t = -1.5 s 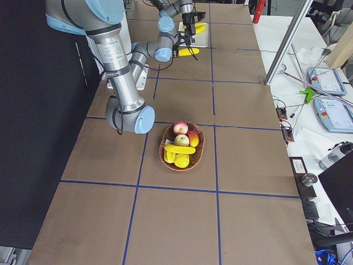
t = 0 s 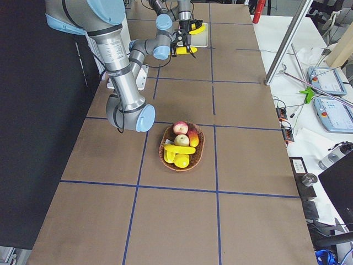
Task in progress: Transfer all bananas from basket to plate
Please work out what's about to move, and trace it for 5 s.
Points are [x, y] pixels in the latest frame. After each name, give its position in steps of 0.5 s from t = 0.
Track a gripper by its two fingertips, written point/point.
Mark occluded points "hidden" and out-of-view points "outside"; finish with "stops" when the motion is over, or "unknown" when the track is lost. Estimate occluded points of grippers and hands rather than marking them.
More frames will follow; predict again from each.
yellow banana: [185, 50] [190, 43] [194, 36] [196, 32] [195, 31] [195, 32] [195, 34] stops
robot's left gripper: [187, 54]/[188, 54] [192, 52]/[193, 52] [199, 42]/[200, 43] [197, 32]/[198, 34] [196, 32]/[197, 34] [196, 29]/[198, 34] [197, 27]/[199, 32] [195, 30]/[198, 35] stops
robot's right gripper: [174, 46]/[175, 56] [174, 43]/[175, 56] [179, 46]/[180, 58] [186, 55]/[186, 67] [188, 56]/[188, 69] [190, 67]/[191, 79] [190, 94]/[194, 107] [176, 125]/[177, 141] [179, 137]/[176, 154] [175, 139]/[172, 154] [174, 142]/[170, 157]

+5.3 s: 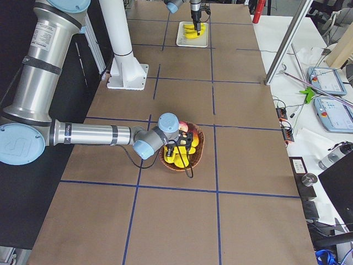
yellow banana: [180, 149] [188, 144] [201, 119] [210, 94] [203, 78] [196, 62] [192, 52] [192, 51] [193, 50] stops
robot's left gripper: [195, 31]/[197, 36] [195, 31]/[198, 36] [195, 32]/[198, 37] [198, 35]/[201, 38] [199, 37]/[204, 37] [198, 42]/[205, 39] [196, 49]/[203, 47] [192, 54]/[200, 52] [195, 55]/[198, 54] [198, 53]/[200, 52] [200, 50]/[202, 51]
robot's right gripper: [173, 144]/[171, 155] [178, 141]/[177, 149] [191, 120]/[191, 127] [204, 89]/[205, 96] [195, 63]/[195, 69] [185, 53]/[185, 59] [183, 52]/[183, 58] [183, 51]/[183, 57] [182, 51]/[183, 57] [180, 44]/[181, 57] [183, 42]/[183, 55]

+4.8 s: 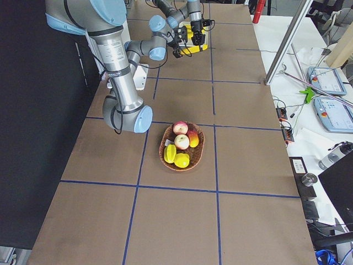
yellow banana: [195, 49] hidden hidden hidden hidden hidden [194, 41] stops
robot's left gripper: [198, 52]/[201, 52] [201, 45]/[203, 46] [198, 38]/[199, 40] [195, 35]/[200, 40] [195, 30]/[199, 35] [200, 13]/[202, 18] outside/[201, 1] outside outside stops
robot's right gripper: [181, 43]/[182, 56] [187, 44]/[187, 57] [192, 49]/[193, 62] [195, 55]/[197, 68] [203, 79]/[206, 91] [211, 113]/[217, 128] [204, 140]/[211, 158] [202, 150]/[207, 168] [200, 158]/[203, 178] [192, 170]/[192, 191] [190, 175]/[190, 196]

